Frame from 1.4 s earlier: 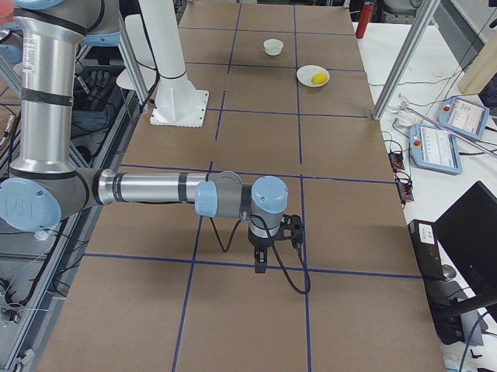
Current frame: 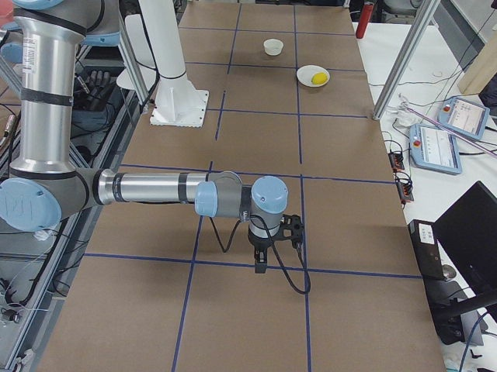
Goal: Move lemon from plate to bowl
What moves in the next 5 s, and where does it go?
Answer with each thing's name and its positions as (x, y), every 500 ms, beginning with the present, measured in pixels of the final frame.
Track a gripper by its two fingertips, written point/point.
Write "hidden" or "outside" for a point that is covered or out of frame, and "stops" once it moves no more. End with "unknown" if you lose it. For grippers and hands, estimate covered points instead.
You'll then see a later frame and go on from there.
yellow lemon: (319, 78) (319, 78) (319, 78) (319, 78) (319, 78) (320, 78) (320, 78) (312, 69) (295, 52) (278, 36) (277, 39)
right gripper: outside (288, 33)/(287, 27) (308, 59)/(304, 52) (322, 72)/(315, 64) (324, 79)/(317, 72) (323, 80)/(318, 73) (323, 81)/(318, 75) (313, 73)/(310, 67) (295, 56)/(293, 50) (276, 39)/(276, 34) (275, 41)/(275, 35)

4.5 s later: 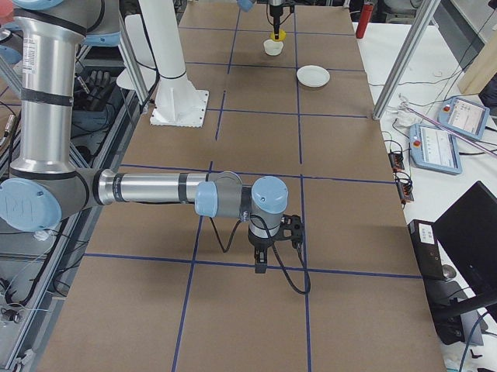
yellow lemon: (278, 36) (277, 39) (275, 42) stops

